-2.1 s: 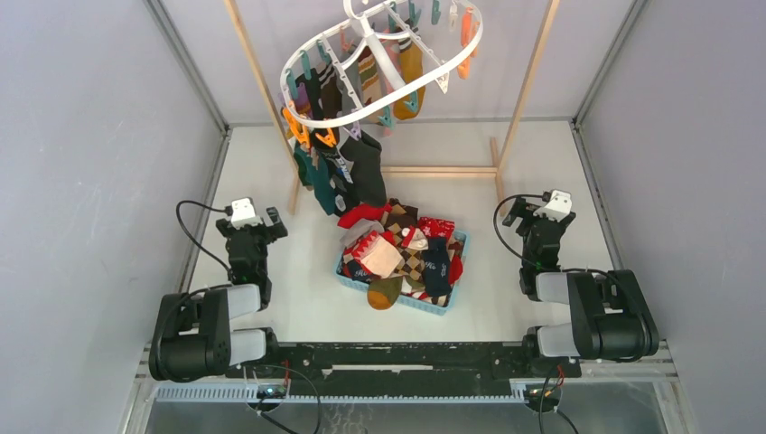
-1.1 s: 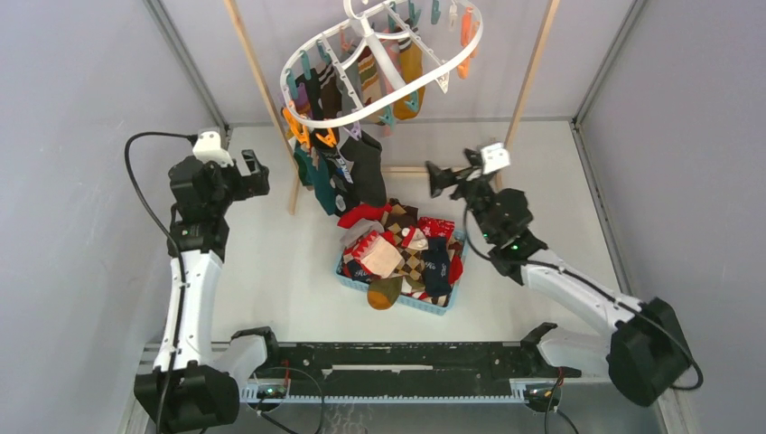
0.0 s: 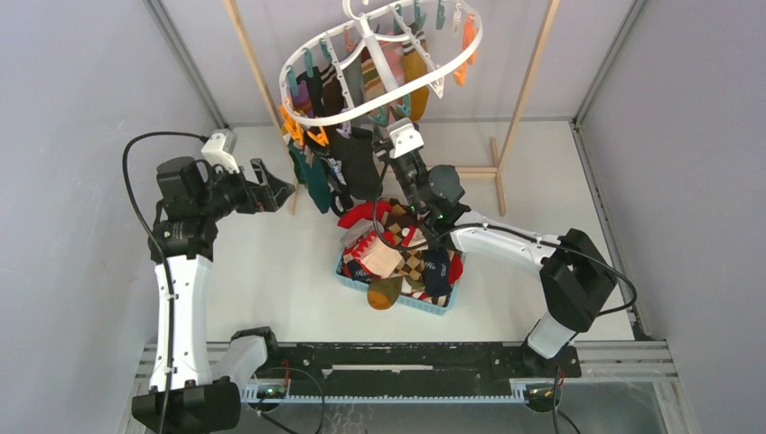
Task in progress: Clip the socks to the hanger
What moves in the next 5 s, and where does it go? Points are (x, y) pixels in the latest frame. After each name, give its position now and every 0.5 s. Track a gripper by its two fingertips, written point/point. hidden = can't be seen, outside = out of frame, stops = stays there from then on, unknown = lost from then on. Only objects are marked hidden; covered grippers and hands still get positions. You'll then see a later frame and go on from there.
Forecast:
teal clothes clip: (379, 116) (377, 117) (375, 119) (374, 121) (373, 125) (358, 129) (342, 133) (336, 137) stops
robot's left gripper: (264, 187)/(293, 186) (268, 189)/(296, 191) (270, 190)/(297, 192) (272, 191)/(298, 194) (277, 186)/(301, 190) (283, 163)/(307, 171) (314, 149)/(328, 152) (329, 136)/(338, 139) (331, 133)/(339, 135) stops
robot's right gripper: (372, 117)/(389, 108) (369, 117)/(386, 110) (371, 122)/(379, 118) (373, 122)/(379, 118) (372, 138)/(376, 133) (347, 149)/(352, 145) (338, 146)/(344, 143) (334, 148)/(340, 143) (329, 153)/(335, 149) (326, 165)/(342, 153) (343, 163)/(346, 157)

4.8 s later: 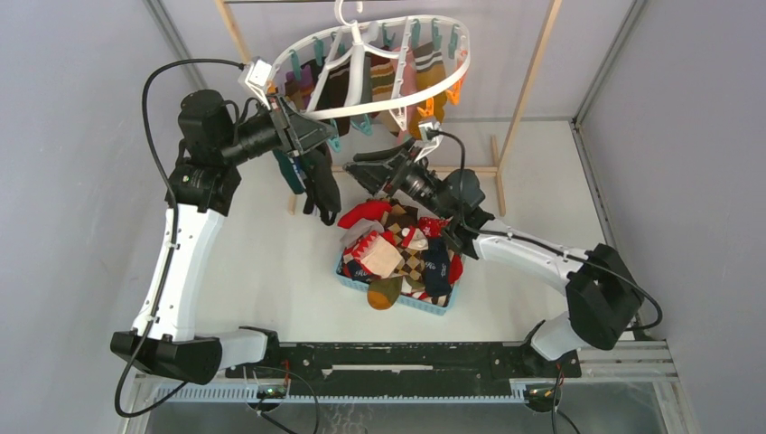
teal clothes clip: (333, 137) (334, 137) (333, 139) (345, 127) (359, 121) (372, 121) (376, 120) (366, 117) (355, 121) (334, 125) (333, 127)
robot's left gripper: (334, 129)/(336, 130) (336, 131)/(337, 132) (335, 134)/(337, 134) (327, 146)/(341, 148) (314, 151)/(330, 154) (314, 153)/(330, 157) (315, 154)/(330, 158) (316, 157)/(330, 162) (313, 158)/(327, 163) (313, 151)/(330, 155) (318, 137)/(333, 141)
robot's right gripper: (344, 166)/(353, 158) (339, 160)/(336, 157) (336, 149)/(334, 149) (334, 145)/(334, 145) (356, 156)/(359, 152) (369, 144)/(383, 135) (364, 128)/(381, 117) (362, 125)/(368, 120) (357, 128)/(360, 126) (335, 140)/(338, 137) (333, 146)/(336, 144)

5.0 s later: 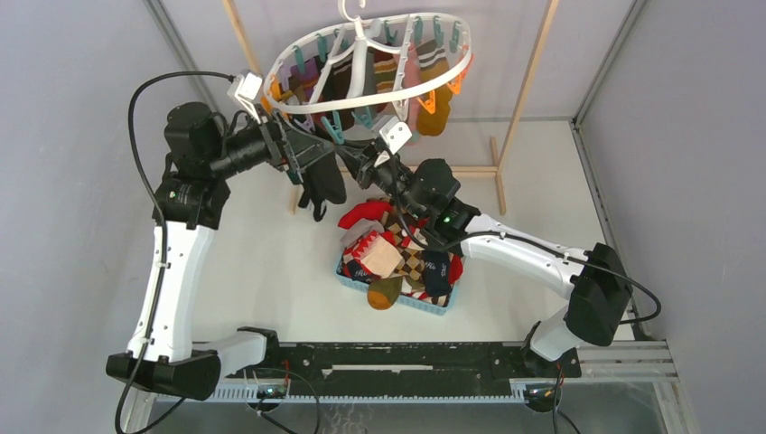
teal clothes clip: (333, 127) (338, 125) (342, 123) (345, 123) (345, 122) (347, 121) (336, 121) (329, 121) (322, 118) stops
robot's left gripper: (318, 139)/(333, 144) (330, 128)/(338, 126) (334, 122)/(336, 122) (331, 120)/(333, 120) (328, 120)/(330, 120) (329, 123)/(330, 123) (320, 126)/(332, 125) (310, 129)/(322, 128) (317, 125)/(332, 123) (318, 118)/(331, 115) (313, 117)/(329, 113)
robot's right gripper: (334, 146)/(336, 143) (334, 149)/(335, 148) (335, 153)/(341, 147) (356, 145)/(365, 133) (348, 135)/(352, 118) (348, 131)/(350, 123) (341, 129)/(343, 126) (329, 127)/(331, 125) (323, 128)/(326, 126) stops

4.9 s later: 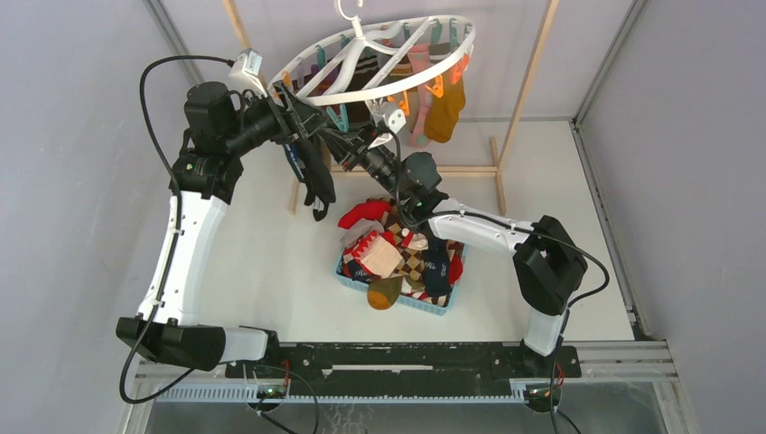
red sock with cream cuff: (376, 254) (376, 254) (376, 254) (376, 254) (376, 254) (376, 254) (375, 254) (375, 254) (376, 251) (379, 247) (404, 260)
robot's left gripper: (313, 117)/(329, 113) (312, 114)/(330, 111) (313, 112)/(330, 106) (316, 107)/(320, 106) (312, 104)/(316, 103) (309, 107)/(313, 107) stops
robot's right gripper: (317, 128)/(320, 124) (317, 127)/(321, 124) (318, 125)/(322, 122) (318, 125)/(322, 121) (312, 142)/(328, 124) (367, 181)/(394, 163) (381, 242)/(408, 221) (386, 270)/(402, 255) (390, 259)/(394, 255) (394, 237)/(394, 237) (423, 230)/(423, 230)

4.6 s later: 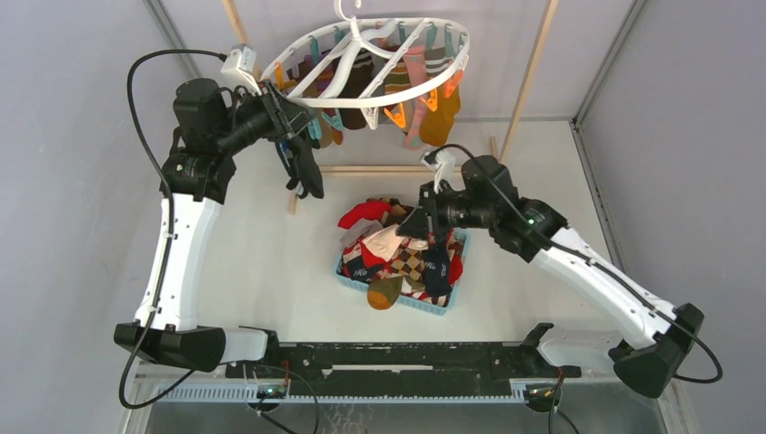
red sock with cream cuff: (379, 246) (414, 265) (448, 285) (438, 267) (436, 273) (426, 261) (421, 255) (424, 261) (421, 258) (389, 226) (359, 212)
robot's right gripper: (398, 232)/(398, 232) (438, 237)/(438, 237) (448, 260)/(448, 260) (385, 229)/(409, 221) (382, 235)/(405, 221) (379, 245)/(391, 235) (388, 255)/(397, 246) (394, 247)/(394, 247) (394, 207)/(394, 207) (361, 178)/(361, 178) (339, 152)/(339, 152)

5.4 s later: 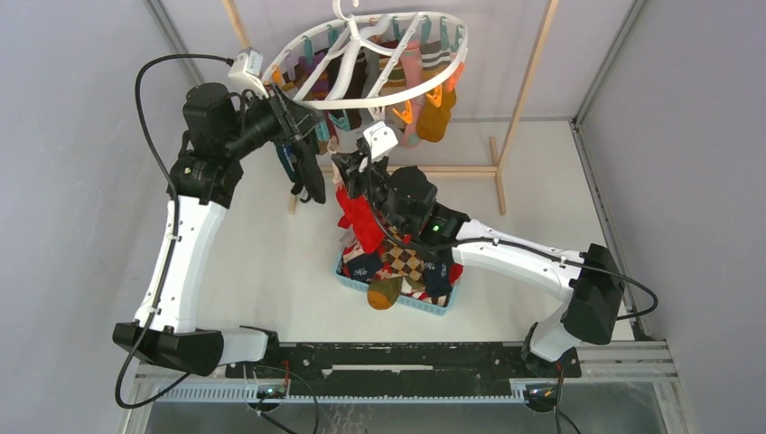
red sock with cream cuff: (357, 211) (354, 208) (352, 204) (348, 200) (346, 198) (342, 191) (343, 187) (336, 184) (331, 180) (327, 180) (322, 182)
teal clothes clip: (321, 126) (321, 126) (321, 126) (321, 126) (321, 125) (320, 120) (312, 117) stops
robot's left gripper: (319, 114)/(323, 114) (319, 114)/(322, 114) (319, 114)/(322, 114) (320, 114)/(323, 114) (319, 114)/(323, 114) (311, 116)/(329, 114) (294, 139)/(315, 140) (317, 175)/(332, 178) (329, 178)/(332, 179) (321, 177)/(321, 177) (320, 184)/(320, 184)
robot's right gripper: (335, 155)/(335, 155) (332, 151)/(332, 151) (331, 149)/(331, 149) (328, 140)/(328, 140) (330, 139)/(330, 139) (327, 136)/(327, 136) (327, 131)/(327, 131) (319, 138)/(319, 138) (315, 141)/(316, 140) (337, 155)/(354, 144) (345, 134)/(363, 125)

